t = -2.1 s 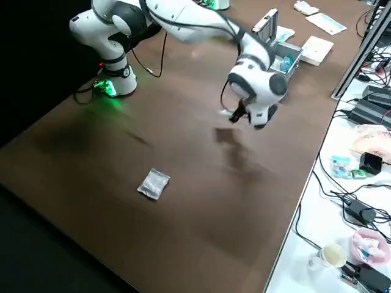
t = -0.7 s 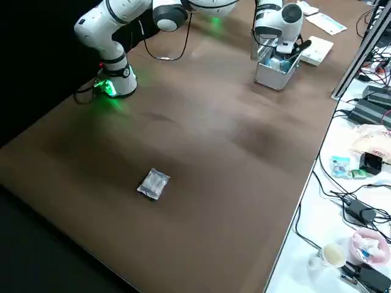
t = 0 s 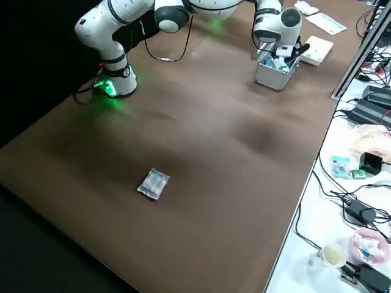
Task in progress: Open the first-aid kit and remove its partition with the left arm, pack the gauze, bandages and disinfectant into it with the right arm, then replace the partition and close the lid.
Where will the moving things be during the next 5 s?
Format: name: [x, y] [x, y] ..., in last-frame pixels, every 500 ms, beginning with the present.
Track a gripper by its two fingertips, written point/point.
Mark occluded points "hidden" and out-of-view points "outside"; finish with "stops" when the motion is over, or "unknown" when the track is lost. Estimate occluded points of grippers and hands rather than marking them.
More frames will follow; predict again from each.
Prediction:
silver foil pouch: [153, 184] [153, 184] [153, 184] [153, 184] [153, 184] [153, 184] [153, 184] [153, 184] [154, 181] [156, 178] [184, 153]
left gripper: [271, 59]/[285, 63] [251, 82]/[267, 83] [231, 106]/[248, 103] [210, 130]/[229, 123] [177, 155]/[198, 153] [143, 181]/[166, 183] [144, 181]/[161, 184] [147, 180]/[160, 183] [148, 177]/[160, 180] [150, 175]/[161, 177] [179, 149]/[189, 152]

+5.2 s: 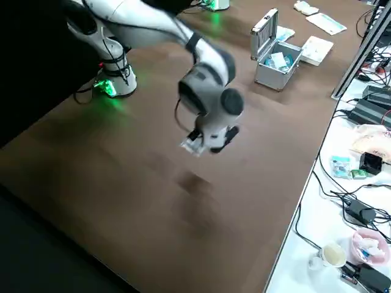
silver foil pouch: [197, 143] [235, 107] [273, 71] [280, 60] [281, 57] [281, 58] [281, 60] stops
left gripper: [192, 139]/[201, 142] [230, 101]/[238, 104] [267, 64]/[275, 66] [274, 52]/[282, 53] [276, 47]/[284, 49] [276, 48]/[287, 50] [276, 53]/[291, 55] [274, 59]/[291, 58] [268, 67]/[287, 61] [259, 74]/[279, 62] [247, 74]/[266, 62]
right gripper: outside outside outside outside outside outside outside outside [310, 38]/[315, 33] [313, 43]/[317, 37] [316, 46]/[319, 40]

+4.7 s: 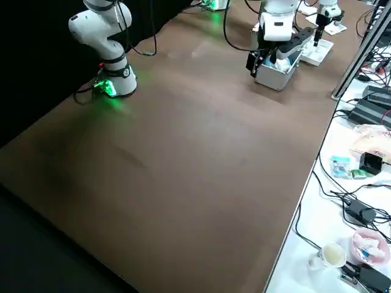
white partition tray: [316, 50] [316, 50] [316, 50] [316, 50] [316, 50] [316, 50] [321, 44] [329, 34] [323, 30] [311, 30] [302, 34]
left gripper: [254, 76]/[273, 62] [241, 71]/[261, 61] [234, 62]/[252, 51] [227, 53]/[245, 39] [222, 47]/[238, 32] [220, 50]/[237, 35] [218, 55]/[234, 39] [217, 60]/[231, 45] [215, 63]/[229, 47] stops
right gripper: [315, 46]/[318, 40] [316, 46]/[319, 40] [314, 48]/[317, 42] [312, 49]/[315, 43] [311, 50]/[314, 44] [312, 49]/[314, 46] [317, 42]/[319, 40] [325, 33]/[326, 30] [320, 29]/[321, 26] [308, 28]/[309, 26] [299, 32]/[300, 29]

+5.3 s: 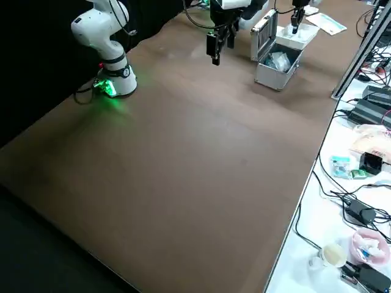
white partition tray: [297, 36] [293, 41] [291, 44] [289, 47] [287, 50] [284, 52] [282, 54] stops
left gripper: [216, 65]/[231, 48] [216, 65]/[230, 49] [216, 66]/[230, 49] [216, 66]/[230, 49] [215, 66]/[230, 49] [214, 66]/[229, 49] [214, 66]/[229, 49] [214, 66]/[229, 49] [212, 64]/[227, 47] [209, 61]/[225, 45] [206, 59]/[223, 43]
right gripper: [294, 34]/[295, 31] [290, 39]/[292, 37] [288, 42]/[289, 40] [286, 45]/[287, 43] [284, 47]/[285, 44] [281, 49]/[282, 46] stops

